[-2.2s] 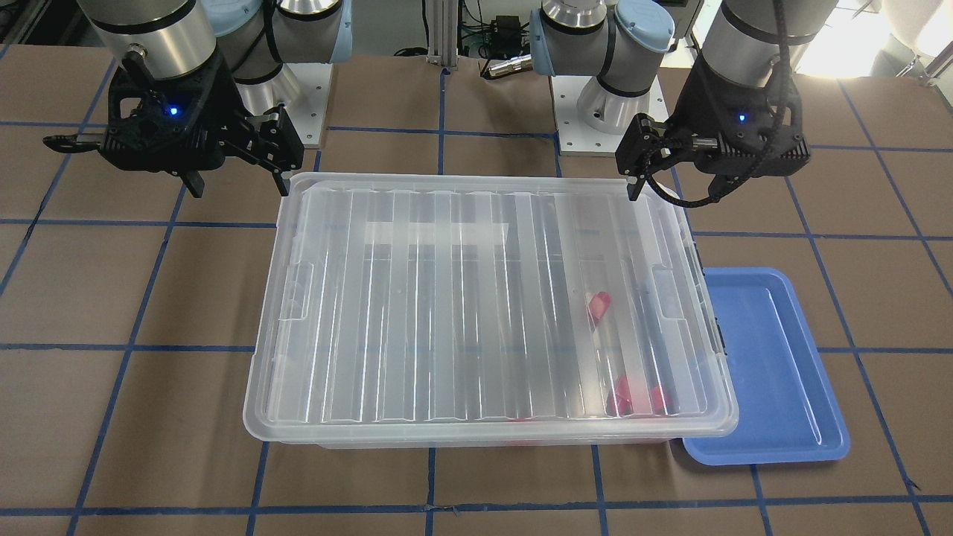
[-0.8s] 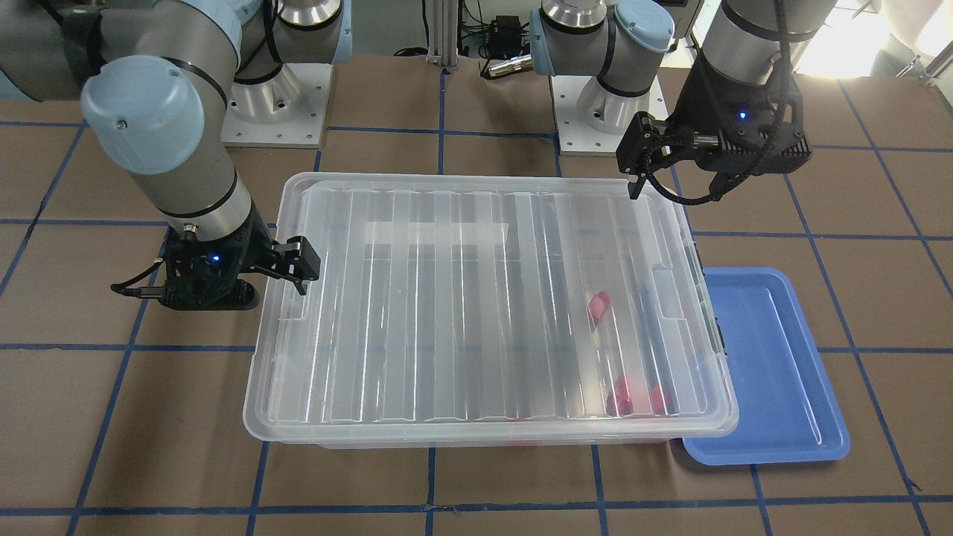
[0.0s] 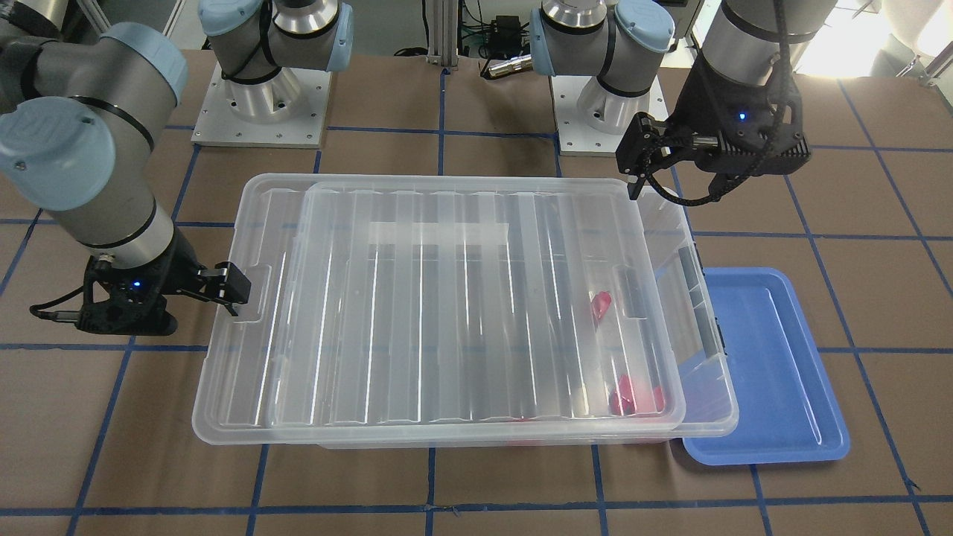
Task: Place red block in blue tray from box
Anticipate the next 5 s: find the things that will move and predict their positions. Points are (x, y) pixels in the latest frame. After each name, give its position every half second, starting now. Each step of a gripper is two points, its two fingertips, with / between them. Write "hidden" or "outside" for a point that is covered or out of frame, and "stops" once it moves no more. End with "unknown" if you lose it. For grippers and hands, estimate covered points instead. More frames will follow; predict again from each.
clear plastic box lid: (439, 304) (407, 303) (375, 302) (346, 301) (333, 299) stops
robot's left gripper: (708, 197)/(634, 196) (708, 197)/(634, 195) (708, 197)/(634, 196) (707, 198)/(633, 197) (696, 209)/(625, 204) (669, 256)/(605, 248) (641, 281)/(585, 269) (633, 296)/(580, 282) (631, 305)/(579, 290) (633, 303)/(582, 289) (626, 300)/(577, 288)
robot's right gripper: (234, 308)/(166, 307) (181, 309)/(111, 305) (154, 306)/(85, 302) (134, 304)/(64, 299) (121, 299)/(51, 294) (123, 257)/(46, 251) (197, 193)/(116, 185) (254, 195)/(175, 187) stops

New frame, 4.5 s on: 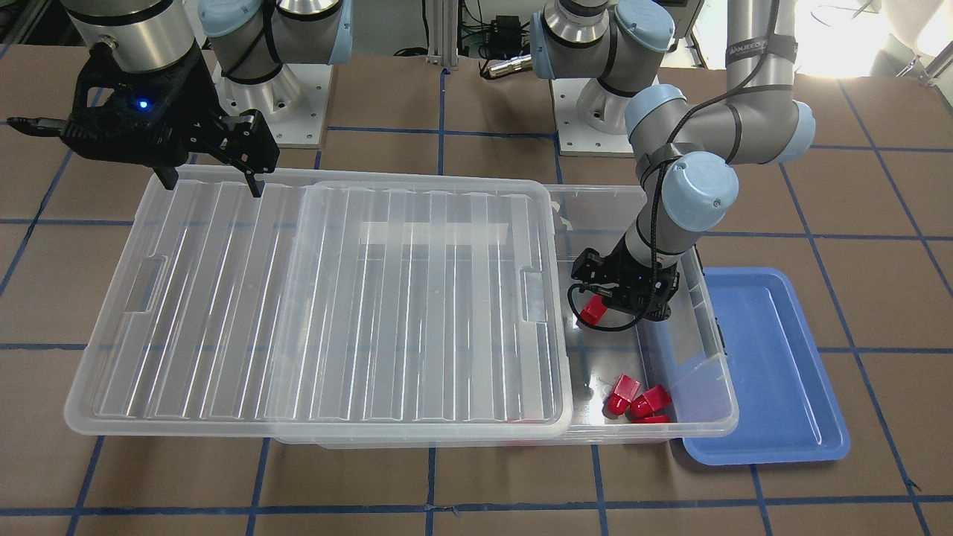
red block: (596, 308) (595, 309) (594, 310) (597, 313) (627, 306) (673, 293) (740, 305) (794, 325) (779, 333) (764, 341) (752, 347)
robot's left gripper: (632, 303)/(582, 289) (626, 300)/(578, 288) (618, 304)/(573, 293) (604, 305)/(583, 300) (618, 306)/(599, 301) (663, 284)/(641, 279) (764, 291)/(742, 289) (796, 321)/(777, 318) (770, 338)/(752, 336) (786, 335)/(750, 330) (810, 299)/(750, 292)
robot's right gripper: (256, 191)/(177, 184) (256, 190)/(177, 183) (256, 190)/(177, 183) (256, 190)/(177, 182) (256, 190)/(177, 182) (256, 190)/(177, 182) (256, 189)/(177, 181) (257, 189)/(178, 182) (244, 194)/(164, 186) (105, 201)/(24, 191) (68, 212)/outside

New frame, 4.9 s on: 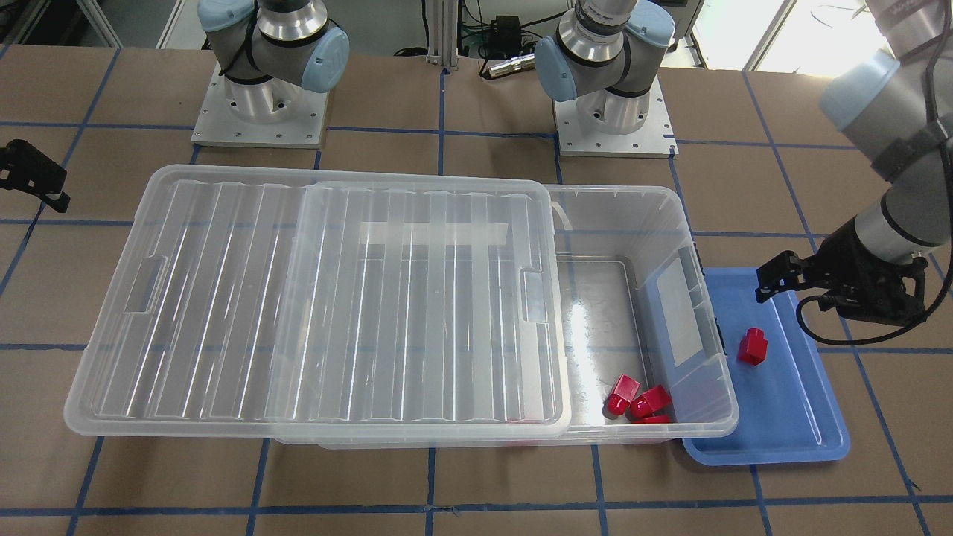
clear plastic box lid: (331, 299) (331, 299) (338, 300) (360, 301) (390, 302) (431, 303) (472, 304) stops
robot's left gripper: (814, 307)/(757, 299) (757, 247)/(685, 240) (702, 207)/(627, 198) (694, 193)/(618, 184) (703, 190)/(628, 181) (703, 190)/(628, 182) (703, 191)/(628, 183) (703, 192)/(628, 184) (703, 192)/(628, 184) (703, 191)/(628, 183) (694, 198)/(621, 193)
robot's right gripper: (63, 206)/outside (102, 240)/(34, 240) (115, 251)/(50, 250) (138, 254)/(77, 254) (185, 261)/(125, 263) (240, 264)/(178, 267) (260, 265)/(198, 269) (238, 251)/(167, 255) (261, 200)/(179, 204) (262, 196)/(179, 200) (257, 196)/(173, 199)

